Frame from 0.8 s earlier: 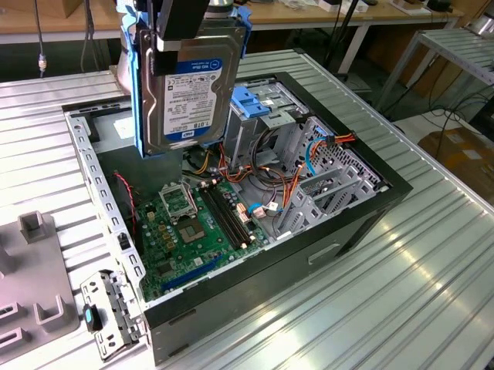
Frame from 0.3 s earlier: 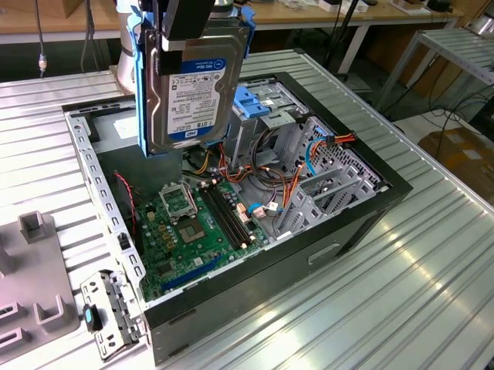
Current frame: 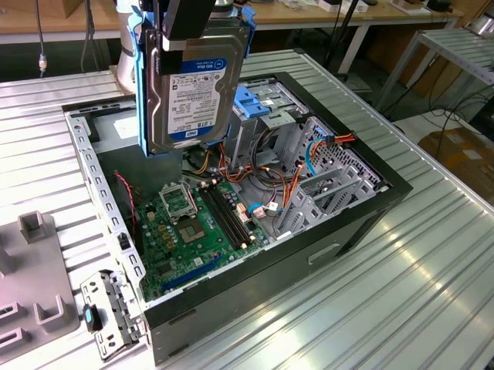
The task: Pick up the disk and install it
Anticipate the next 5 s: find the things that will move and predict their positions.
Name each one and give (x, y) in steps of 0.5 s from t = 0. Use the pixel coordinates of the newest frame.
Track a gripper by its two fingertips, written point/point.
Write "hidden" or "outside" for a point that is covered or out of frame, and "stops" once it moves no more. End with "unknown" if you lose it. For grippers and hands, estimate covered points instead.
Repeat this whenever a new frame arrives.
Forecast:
hard drive in blue caddy: (191, 84) (192, 84) (193, 84) (198, 83) (207, 83) (215, 82) (217, 82) (218, 83) (219, 83) (220, 84) (222, 86)
gripper: (162, 57)/(172, 73) (162, 57)/(172, 73) (162, 57)/(173, 73) (169, 57)/(180, 72) (182, 56)/(193, 71) (188, 56)/(199, 71) (191, 56)/(202, 71) (192, 56)/(203, 71) (193, 58)/(204, 73) (193, 59)/(205, 74) (195, 61)/(207, 77)

